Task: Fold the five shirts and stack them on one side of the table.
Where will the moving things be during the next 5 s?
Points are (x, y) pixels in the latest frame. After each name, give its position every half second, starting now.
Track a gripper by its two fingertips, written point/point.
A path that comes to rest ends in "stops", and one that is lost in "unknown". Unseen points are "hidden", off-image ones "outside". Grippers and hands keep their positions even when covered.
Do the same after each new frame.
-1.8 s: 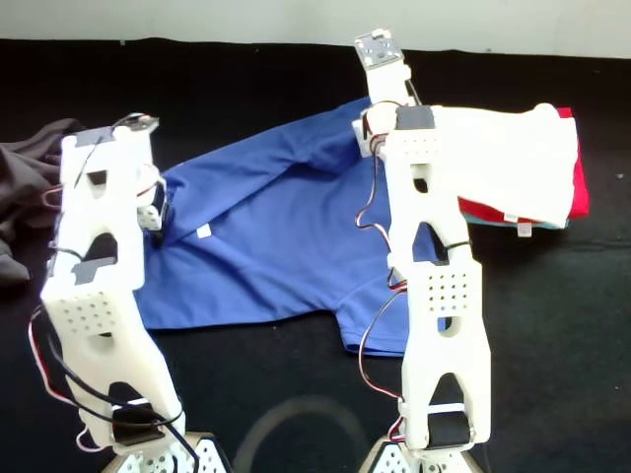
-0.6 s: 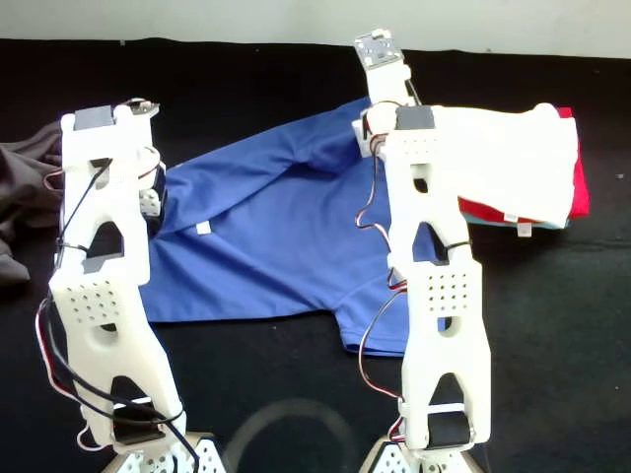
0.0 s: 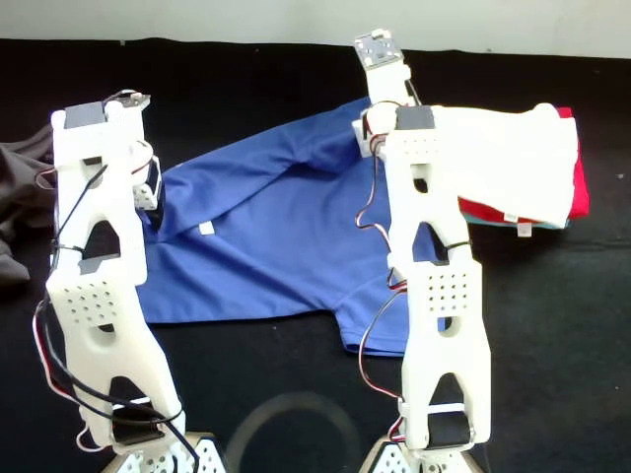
blue printed T-shirt: (296, 237) (296, 237) (296, 238) (297, 243) (294, 251) (291, 258) (291, 262) stops
left gripper: (135, 235)/(155, 231) (136, 233)/(144, 232) (118, 216)/(126, 215) (120, 245)/(128, 244) (124, 270)/(132, 269) (126, 280)/(134, 278) (129, 287)/(138, 285) (119, 281)/(145, 274) (112, 269)/(140, 261) (112, 260)/(127, 255) (109, 246)/(118, 243)
right gripper: (386, 168)/(395, 166) (386, 168)/(395, 166) (391, 158)/(400, 156) (412, 176)/(421, 174) (420, 242)/(429, 240) (422, 309)/(431, 307) (419, 343)/(429, 340) (417, 345)/(435, 340) (405, 302)/(424, 297) (385, 240)/(399, 237) (380, 205)/(391, 203)

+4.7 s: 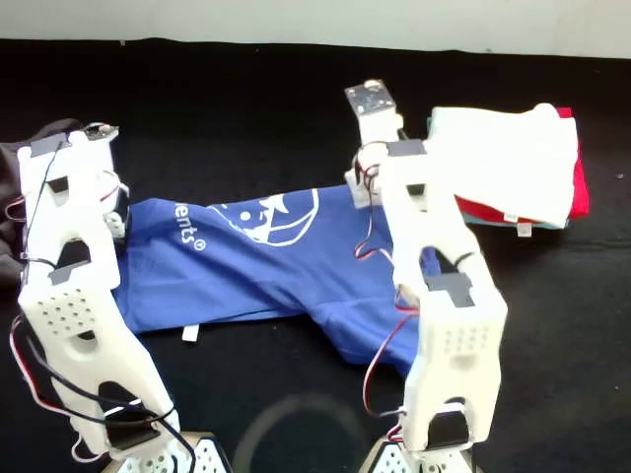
crumpled dark gray shirt: (28, 193) (28, 193) (28, 193) (23, 183) (22, 175) stops
left gripper: (112, 256)/(121, 253) (107, 239)/(116, 236) (102, 223)/(110, 220) (47, 232)/(55, 228) (44, 223)/(51, 219) (85, 214)/(93, 211) (109, 222)/(117, 219) (98, 221)/(106, 218) (80, 218)/(88, 214) (112, 275)/(126, 273) (121, 295)/(139, 294)
right gripper: (378, 216)/(388, 213) (381, 199)/(392, 196) (385, 181)/(396, 179) (387, 176)/(398, 174) (389, 166)/(399, 164) (397, 201)/(407, 199) (387, 273)/(398, 270) (390, 292)/(401, 288) (400, 298)/(411, 294) (403, 322)/(414, 318) (435, 328)/(446, 326)

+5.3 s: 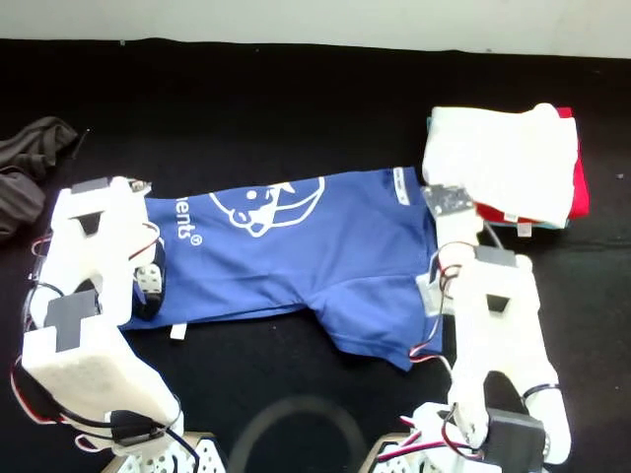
left gripper: (126, 315)/(148, 317) (138, 316)/(148, 317) (138, 316)/(148, 317) (138, 316)/(148, 317) (138, 316)/(148, 317) (138, 316)/(148, 317) (138, 316)/(148, 317) (138, 316)/(148, 317) (138, 309)/(148, 310) (141, 298)/(150, 299) (147, 297)/(156, 298)
right gripper: (440, 319)/(451, 318) (427, 315)/(443, 313) (421, 311)/(442, 308) (415, 311)/(440, 307) (414, 315)/(438, 311) (420, 313)/(439, 311) (430, 311)/(439, 309) (435, 304)/(443, 302) (443, 292)/(451, 291) (448, 292)/(457, 292) (451, 292)/(464, 293)

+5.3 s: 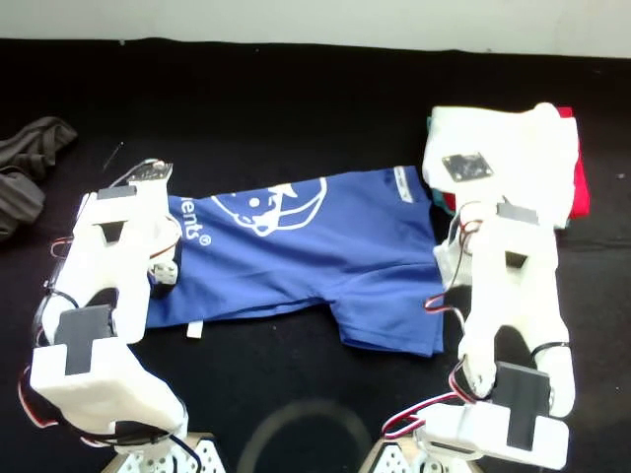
blue printed T-shirt: (290, 256) (290, 256) (290, 256) (290, 256) (290, 256) (290, 256) (290, 256) (290, 257) (286, 253) (281, 249) (277, 246)
right gripper: (454, 293)/(468, 294) (402, 327)/(421, 321) (388, 343)/(408, 334) (376, 345)/(396, 334) (366, 351)/(386, 339) (358, 344)/(377, 331) (360, 356)/(375, 346) (368, 347)/(378, 340) (367, 302)/(375, 297) (365, 252)/(373, 248) (369, 207)/(378, 204)

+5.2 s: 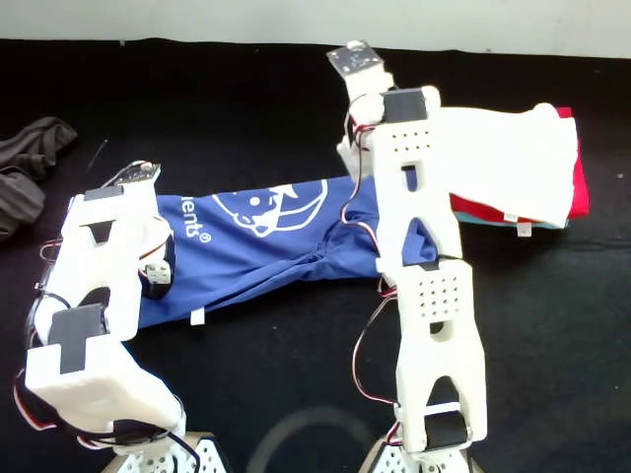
blue printed T-shirt: (276, 244) (276, 244) (276, 244) (276, 244) (276, 244) (276, 244) (276, 244) (276, 244) (268, 244) (234, 249) (192, 255)
left gripper: (145, 297)/(154, 299) (145, 297)/(154, 299) (145, 297)/(154, 299) (145, 297)/(154, 299) (145, 297)/(154, 299) (139, 295)/(153, 295) (124, 290)/(152, 286) (109, 286)/(150, 277) (110, 280)/(135, 274) (79, 271)/(89, 267) (33, 250)/(40, 245)
right gripper: (371, 189)/(380, 186) (379, 194)/(389, 191) (386, 198)/(399, 195) (394, 203)/(408, 200) (354, 229)/(365, 225) (342, 244)/(351, 240) (371, 242)/(381, 238) (400, 241)/(411, 237) (415, 269)/(426, 265) (419, 300)/(430, 296) (424, 329)/(435, 326)

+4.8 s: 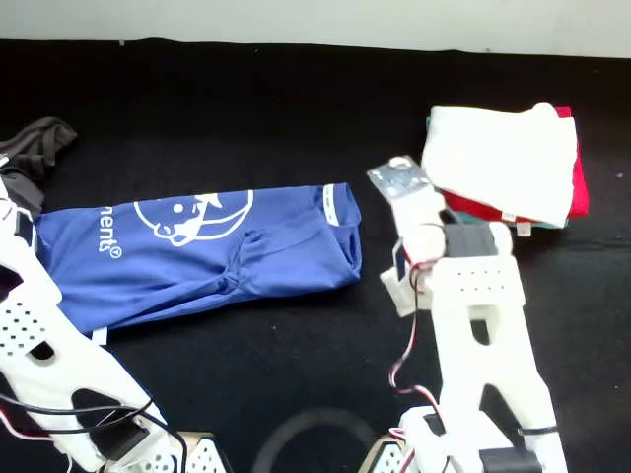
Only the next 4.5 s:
blue printed T-shirt: (192, 255) (215, 252) (247, 247) (273, 243) (283, 242) (288, 242) stops
left gripper: (29, 261)/(36, 256) (99, 241)/(108, 238) (201, 226)/(210, 227) (288, 218)/(296, 221) (328, 223)/(342, 229) (322, 212)/(357, 225) (310, 206)/(330, 213) (307, 200)/(315, 203) (324, 197)/(332, 201) (254, 199)/(262, 202)
right gripper: (414, 314)/(425, 310) (428, 353)/(438, 350) (431, 369)/(441, 367) stops

